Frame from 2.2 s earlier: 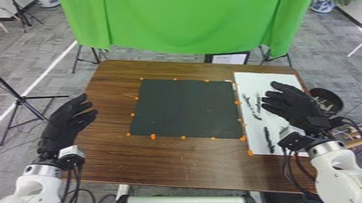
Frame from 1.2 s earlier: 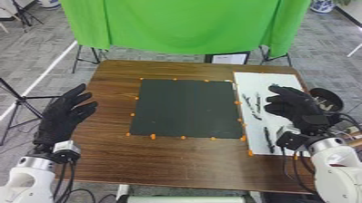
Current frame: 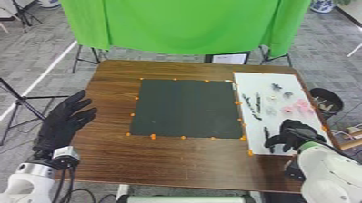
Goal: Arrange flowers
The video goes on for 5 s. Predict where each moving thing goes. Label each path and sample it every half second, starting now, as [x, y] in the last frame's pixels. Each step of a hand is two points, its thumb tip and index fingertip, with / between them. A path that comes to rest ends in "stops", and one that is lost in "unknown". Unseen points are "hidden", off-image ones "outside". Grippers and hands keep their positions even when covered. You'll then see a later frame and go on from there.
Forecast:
right: [265, 145]/[281, 138] [264, 149]/[277, 141] [262, 151]/[274, 142] [269, 149]/[271, 143] [270, 141]/[275, 137] [273, 132]/[283, 129] [271, 135]/[286, 131] [269, 141]/[281, 136] [266, 146]/[276, 141] [268, 140]/[274, 136] [266, 134]/[278, 130]

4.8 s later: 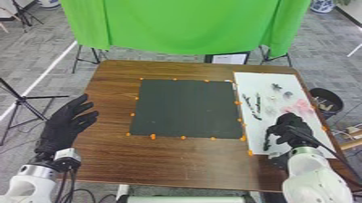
dark green leafy sprig: [267, 139] [267, 139] [267, 139] [271, 132] [275, 125] [254, 113] [200, 109] [165, 112] [161, 118] [156, 124] [155, 125]
left: [87, 96]/[93, 104] [87, 96]/[93, 105] [87, 96]/[93, 105] [88, 97]/[93, 106] [88, 98]/[94, 107] [84, 97]/[90, 106] [72, 94]/[77, 104] [65, 95]/[72, 105] [72, 96]/[78, 105] [78, 96]/[84, 105] [80, 97]/[86, 106]
right: [268, 131]/[277, 129] [264, 138]/[279, 132] [260, 150]/[273, 141] [264, 138]/[274, 132] [269, 127]/[275, 123] [248, 114]/[253, 110] [196, 111]/[200, 106] [162, 115]/[165, 109] [158, 122]/[160, 116] [154, 128]/[156, 123] [150, 130]/[155, 123]

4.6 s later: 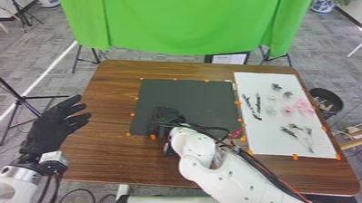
left: [80, 96]/[85, 105] [80, 97]/[86, 106] [81, 98]/[86, 107] [80, 99]/[86, 108] [78, 102]/[84, 112] [77, 104]/[83, 113] stops
right: [153, 130]/[155, 125] [149, 129]/[155, 123] [146, 129]/[154, 121] [162, 121]/[171, 109] [206, 100]/[215, 83] [279, 113]/[300, 107] [295, 135]/[313, 129] [296, 132]/[311, 126] [298, 128]/[309, 123] [300, 125]/[307, 120] [300, 132]/[306, 128]

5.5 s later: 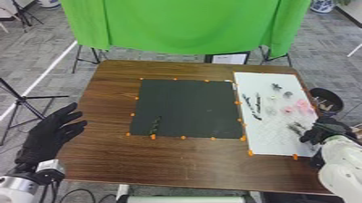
branched light green sprig: [304, 136] [297, 124] [266, 108] [220, 107] [198, 116] [192, 118] [187, 120] [183, 121] stops
left: [76, 105]/[82, 114] [76, 105]/[82, 114] [77, 105]/[83, 114] [79, 105]/[85, 115] [82, 105]/[87, 115] [84, 105]/[89, 115] [86, 105]/[92, 114] [88, 105]/[93, 114] [88, 105]/[93, 114] [86, 106]/[91, 115] [83, 109]/[88, 118]
right: [300, 140]/[305, 135] [294, 127]/[299, 122] [264, 110]/[269, 105] [217, 111]/[221, 106] [193, 123]/[197, 117] [188, 125]/[191, 120] [182, 128]/[185, 122] [178, 129]/[183, 123] [176, 128]/[186, 120] [183, 105]/[198, 96] [231, 97]/[247, 91]

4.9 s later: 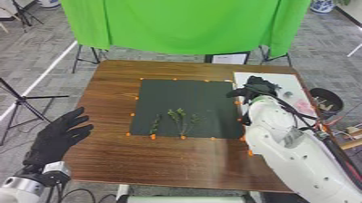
dark V-shaped sprig: hidden [253, 107] [253, 107] [253, 105] [253, 103] [249, 89] [230, 102] [211, 116] [213, 120] stops
right: [227, 95]/[244, 89] [247, 101]/[261, 96] [243, 107]/[256, 101] [247, 107]/[252, 103] [248, 105]/[251, 100] [243, 89]/[247, 85] [223, 102]/[228, 98] [204, 116]/[208, 111] [210, 124]/[213, 119] stops

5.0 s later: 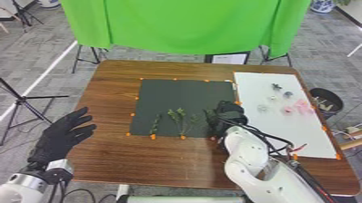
left: [87, 109]/[92, 118] [87, 109]/[92, 118] [85, 111]/[90, 119] [85, 111]/[90, 120] [85, 111]/[90, 120] [86, 110]/[91, 118] [87, 107]/[92, 116] [88, 103]/[92, 113] [90, 101]/[94, 110] stops
right: [210, 125]/[214, 120] [210, 121]/[221, 116] [217, 111]/[233, 103] [254, 104]/[262, 96] [256, 112]/[262, 105] [240, 113]/[244, 108] [197, 112]/[200, 107] [154, 111]/[156, 106] [129, 112]/[131, 106] [133, 113]/[136, 107] [136, 112]/[139, 105]

